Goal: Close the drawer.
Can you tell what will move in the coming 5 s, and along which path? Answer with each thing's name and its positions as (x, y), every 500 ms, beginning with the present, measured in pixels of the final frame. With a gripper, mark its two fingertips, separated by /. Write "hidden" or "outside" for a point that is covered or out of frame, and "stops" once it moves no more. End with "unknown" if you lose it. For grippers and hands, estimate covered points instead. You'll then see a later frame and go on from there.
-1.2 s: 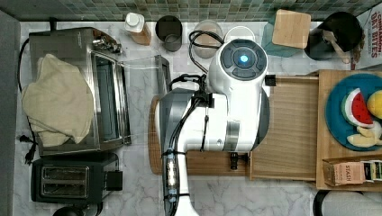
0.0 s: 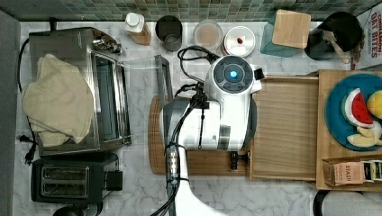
wooden drawer with black handle: (285, 127) (285, 127) (285, 127) (285, 127) (288, 127) (301, 127) (329, 128) (343, 128) (351, 128) stops
gripper: (218, 101)/(213, 99) (220, 121)/(215, 119) (224, 126)/(219, 125) (228, 115)/(224, 114) (238, 109)/(233, 109) (247, 110)/(242, 110) (277, 110)/(272, 110) (303, 111)/(298, 111) stops

